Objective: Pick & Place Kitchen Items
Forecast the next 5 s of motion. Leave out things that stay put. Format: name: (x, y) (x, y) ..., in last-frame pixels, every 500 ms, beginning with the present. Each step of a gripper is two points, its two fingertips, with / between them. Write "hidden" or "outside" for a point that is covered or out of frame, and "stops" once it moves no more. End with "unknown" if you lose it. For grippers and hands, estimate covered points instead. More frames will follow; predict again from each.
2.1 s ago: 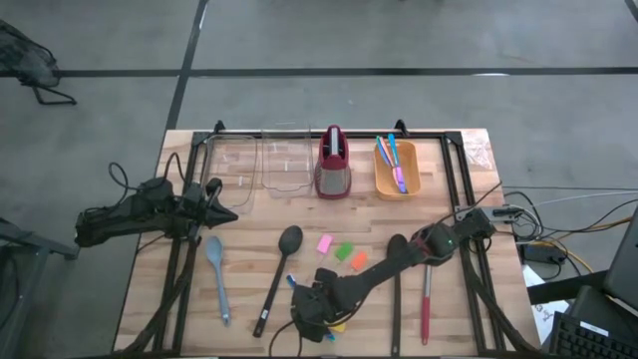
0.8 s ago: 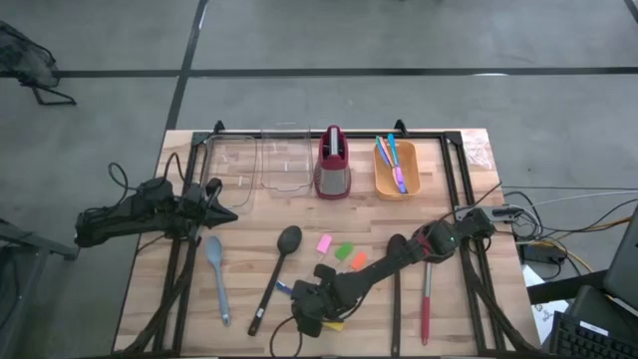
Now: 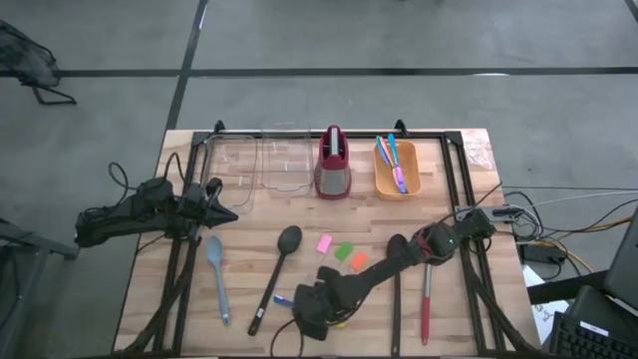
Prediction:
iridescent table knife: (309, 310) (309, 310) (309, 309) (310, 307) (310, 304) (310, 302) (313, 291) (319, 268) (335, 233) (347, 197) (367, 163)
robot's right gripper: (312, 309)/(315, 298) (321, 319)/(324, 302) (324, 318)/(327, 302) (326, 312)/(326, 306) (324, 311)/(324, 306) (326, 307)/(326, 301) (330, 296)/(331, 290) (339, 277)/(341, 271) (356, 248)/(359, 242) (363, 219)/(368, 213) (377, 183)/(382, 179)

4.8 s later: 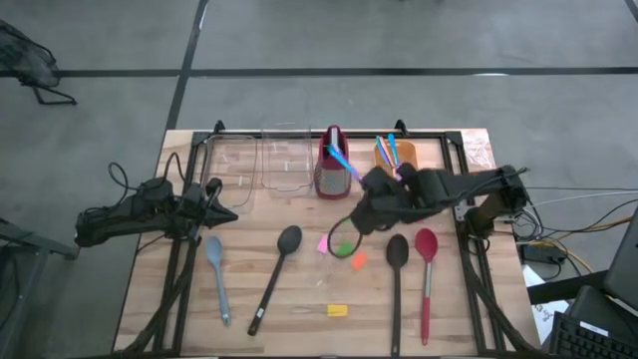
iridescent table knife: (353, 174) (396, 143) (405, 141) (399, 149) (396, 158) (395, 164) stops
robot's right gripper: (367, 196)/(373, 191) (403, 166)/(409, 163) (404, 158)/(411, 156) (397, 165)/(402, 164) (394, 168)/(400, 167) (393, 170)/(401, 168) (390, 173)/(392, 172) (384, 191)/(384, 191) (375, 225)/(375, 225) (386, 267)/(386, 267) (421, 286)/(421, 286)

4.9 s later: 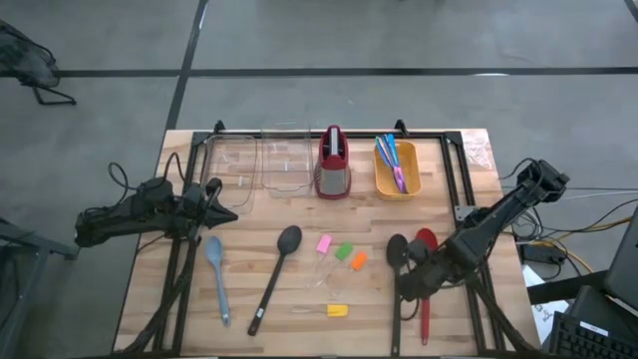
red serving spoon: (427, 283) (427, 283) (427, 283) (424, 282) (420, 279) (416, 276) (413, 268) (405, 260) (391, 253) (378, 249) (357, 243)
robot's left gripper: (237, 218)/(237, 219) (237, 218)/(237, 219) (237, 218)/(237, 219) (237, 218)/(237, 219) (237, 218)/(237, 219) (237, 218)/(237, 219) (237, 218)/(237, 219) (237, 218)/(237, 219) (237, 206)/(237, 206) (236, 203)/(236, 204) (259, 203)/(254, 214)
robot's right gripper: (416, 281)/(416, 281) (425, 305)/(430, 301) (421, 306)/(434, 297) (419, 308)/(430, 300) (425, 301)/(431, 298) (429, 290)/(432, 288) (425, 289)/(427, 287) (410, 273)/(413, 271) (394, 264)/(396, 261) (380, 257)/(382, 254) (360, 251)/(363, 247)

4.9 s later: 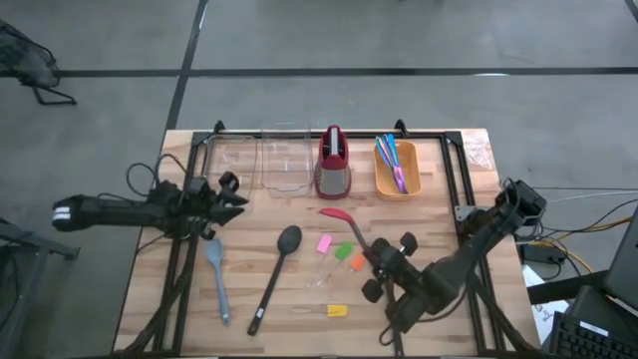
red serving spoon: (361, 244) (342, 238) (331, 235) (327, 235) (324, 233) (323, 234) (305, 202) (283, 152) (272, 126) (280, 136) (287, 147)
robot's left gripper: (254, 202)/(251, 210) (280, 215)/(276, 228) (306, 220)/(303, 235) (328, 226)/(324, 241) (330, 229)/(328, 237) (329, 230)/(328, 235) (309, 199)/(310, 203) (270, 136)/(273, 139) (269, 120)/(272, 121) (277, 137)/(281, 139) (281, 152)/(284, 153)
robot's right gripper: (364, 251)/(367, 248) (347, 244)/(350, 241) (337, 244)/(339, 241) (332, 243)/(334, 240) (330, 243)/(333, 239) (330, 244)/(334, 238) (333, 256)/(340, 241) (339, 267)/(347, 250) (344, 265)/(350, 250) (347, 262)/(352, 250) (349, 260)/(352, 251)

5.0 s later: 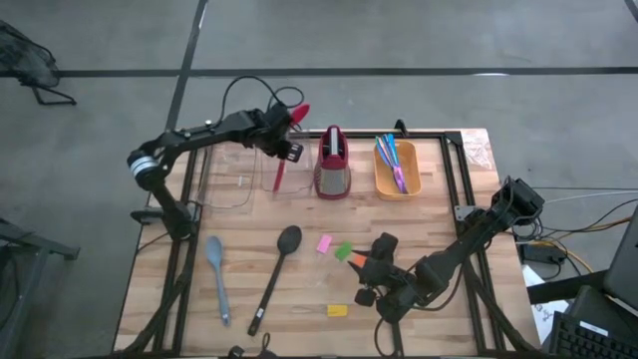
red serving spoon: (287, 147) (292, 151) (297, 156) stops
black serving spoon: (389, 294) (389, 294) (389, 294) (389, 294) (389, 294) (389, 294) (391, 294) (396, 290) (379, 267) (365, 253) (354, 242)
robot's left gripper: (281, 152)/(284, 153) (282, 157)/(286, 158) (281, 152)/(289, 156) (293, 152)/(299, 159) (307, 205)/(307, 216) (303, 226)/(299, 239) (304, 228)/(300, 240) (305, 228)/(301, 240) (304, 233)/(300, 246) (315, 240)/(311, 252) (345, 248)/(342, 261)
robot's right gripper: (349, 260)/(352, 251) (349, 259)/(352, 252) (349, 262)/(353, 252) (354, 276)/(358, 267) (375, 282)/(382, 273) (383, 285)/(391, 277) (385, 286)/(395, 278) (387, 282)/(390, 279) (372, 268)/(374, 264) (348, 249)/(350, 244) (343, 234)/(346, 229)

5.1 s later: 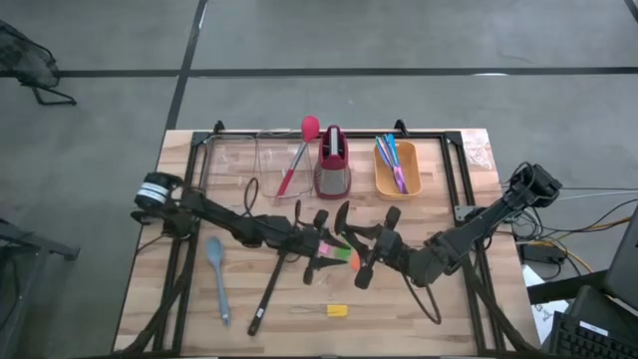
black serving spoon: (352, 239) (349, 238) (347, 237) (345, 238) (346, 238) (341, 223) (305, 175) (283, 133) (282, 134) (285, 143) (288, 150)
robot's left gripper: (349, 247)/(347, 260) (358, 244)/(356, 257) (357, 245)/(356, 257) (357, 247)/(356, 254) (357, 247)/(356, 254) (348, 234)/(349, 241) (310, 192)/(314, 197) (279, 149)/(284, 151) (282, 158)/(286, 161) (281, 171)/(285, 173) (278, 173)/(285, 176)
robot's right gripper: (342, 233)/(345, 228) (340, 233)/(343, 227) (337, 231)/(339, 225) (334, 234)/(338, 227) (337, 247)/(342, 235) (352, 267)/(358, 251) (366, 271)/(370, 259) stops

